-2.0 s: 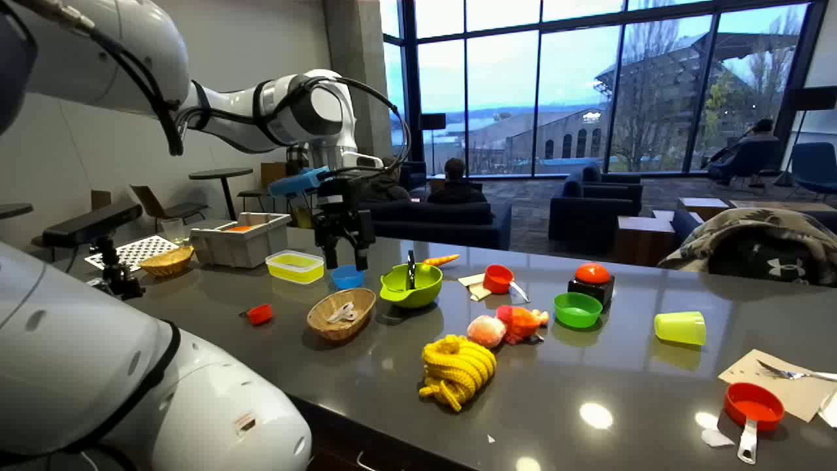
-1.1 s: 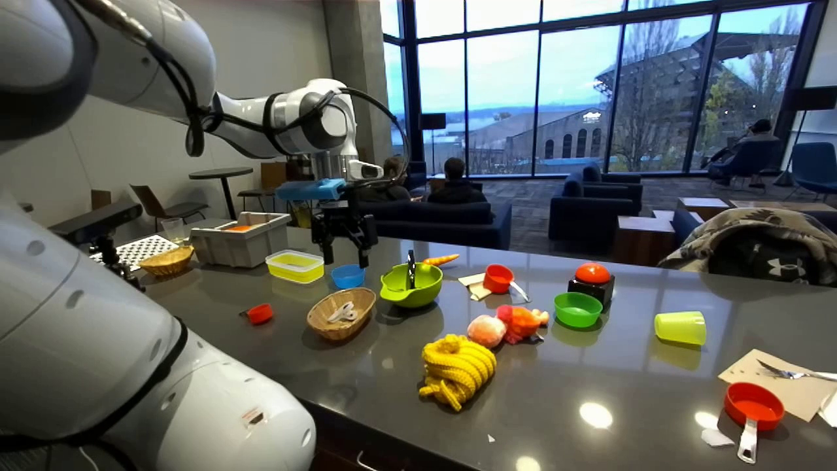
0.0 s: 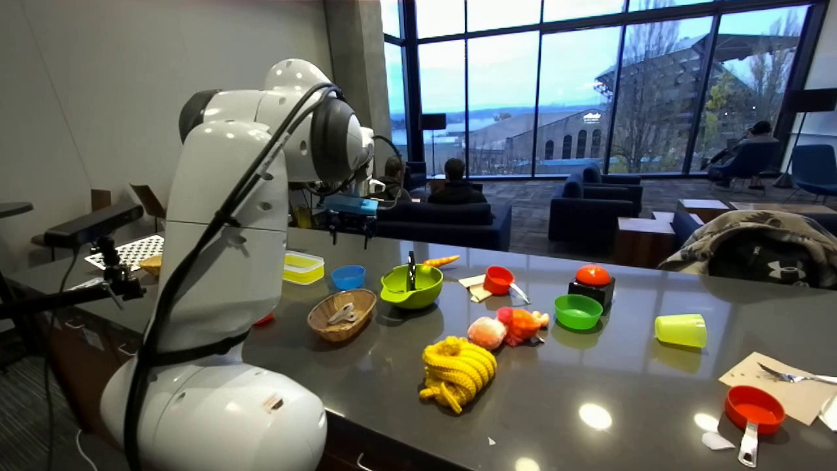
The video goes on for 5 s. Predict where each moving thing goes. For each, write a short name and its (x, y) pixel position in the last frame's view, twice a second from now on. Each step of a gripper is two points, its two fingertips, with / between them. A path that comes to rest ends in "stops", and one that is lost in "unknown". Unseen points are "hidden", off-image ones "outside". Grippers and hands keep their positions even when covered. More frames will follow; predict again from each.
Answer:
gripper: (366, 247)/(338, 243) (365, 246)/(337, 242) (376, 242)/(349, 243) (396, 236)/(371, 242) (416, 222)/(392, 230) (418, 233)/(394, 241) (417, 238)/(393, 245) (419, 244)/(395, 250) (416, 248)/(392, 253) (418, 253)/(394, 258) (413, 257)/(395, 260)

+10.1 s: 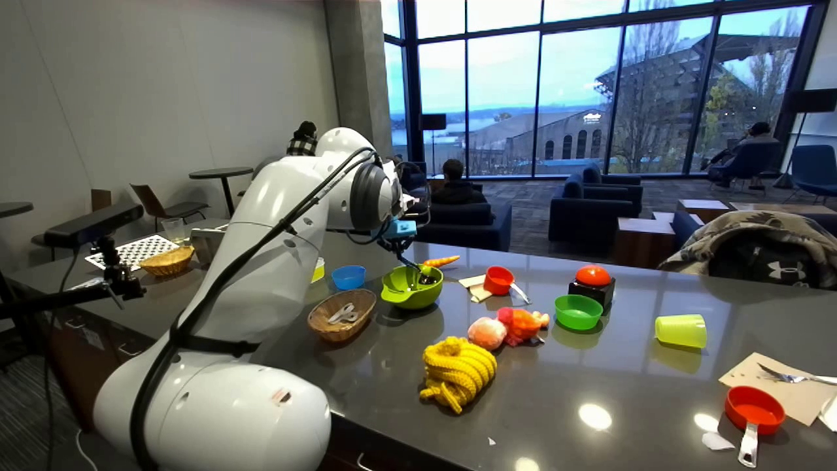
gripper: (401, 257)/(401, 257) (400, 253)/(400, 253) (405, 254)/(397, 255) (412, 254)/(391, 256) (410, 252)/(385, 254) (410, 244)/(385, 244) (415, 239)/(390, 240) (404, 236)/(380, 236) (408, 234)/(384, 236) (406, 240)/(384, 245) (412, 241)/(390, 247)

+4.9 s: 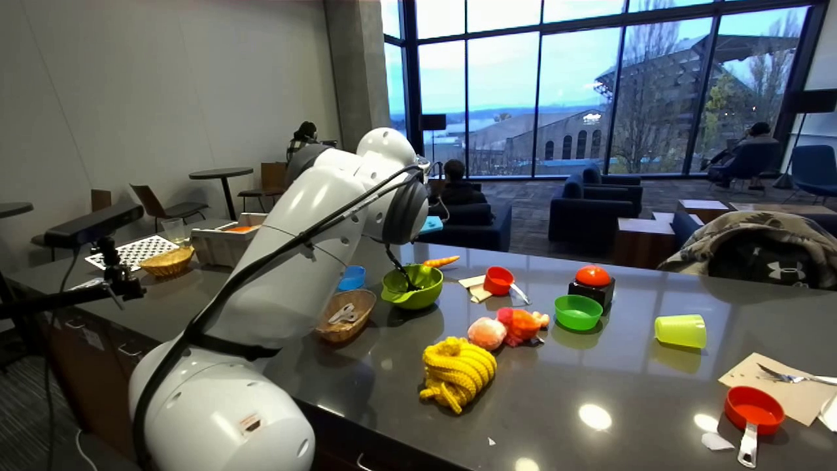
gripper: (411, 241)/(389, 247) (412, 244)/(389, 248) (401, 244)/(377, 248) (391, 255)/(367, 258) (384, 257)/(361, 260) (384, 250)/(360, 254) (397, 237)/(373, 242) (404, 242)/(380, 247) (400, 247)/(376, 252) (402, 256)/(378, 260) (397, 257)/(373, 261)

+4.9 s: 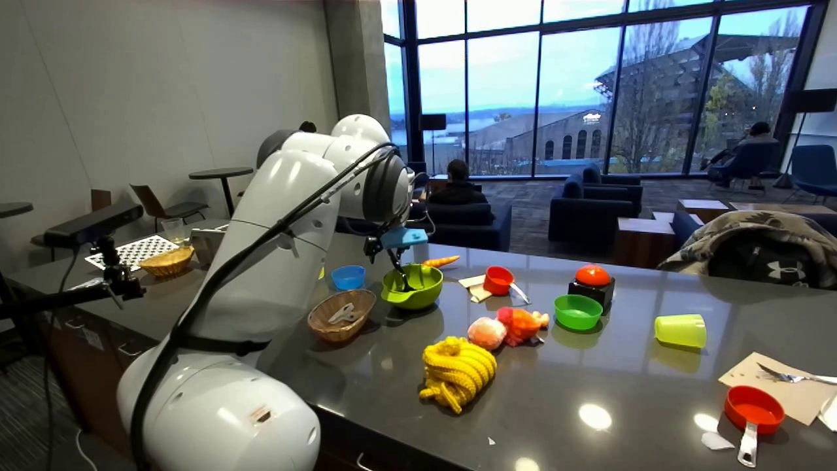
black slotted spoon: (399, 272) (399, 272) (398, 272) (396, 272) (395, 271) (395, 271) (395, 271) (399, 269) (411, 265) (418, 258) (416, 246)
gripper: (398, 257)/(374, 261) (394, 255)/(371, 259) (392, 258)/(378, 260) (389, 261)/(383, 262) (391, 256)/(385, 257) (391, 256)/(385, 256) (391, 256)/(385, 256) (392, 256)/(386, 257) (404, 251)/(399, 252) (409, 232)/(403, 233) (409, 215)/(404, 216)

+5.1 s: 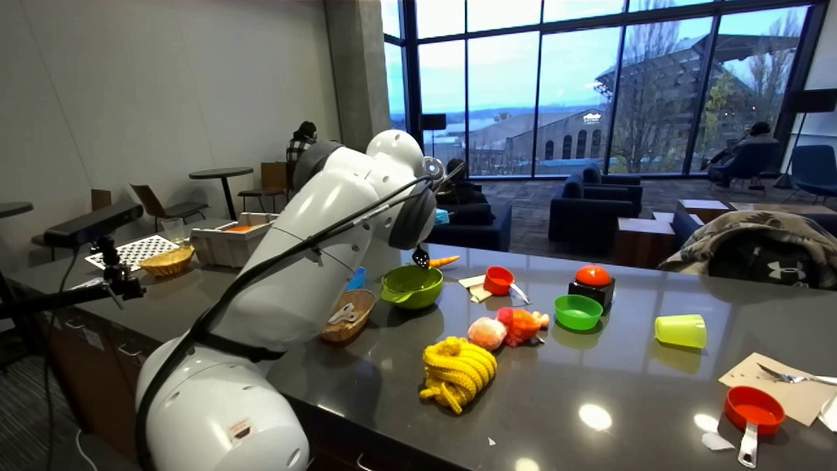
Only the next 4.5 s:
black slotted spoon: (416, 243) (429, 241) (426, 237) (418, 234) (412, 239) hidden hidden (418, 284) stops
gripper: (411, 213)/(406, 214) (425, 203)/(419, 204) (421, 192)/(415, 194) (413, 201)/(407, 203) (407, 197)/(400, 198) (419, 217)/(412, 217) (418, 232)/(411, 232) (421, 246)/(414, 246) (408, 249)/(402, 251) (398, 256)/(393, 259)

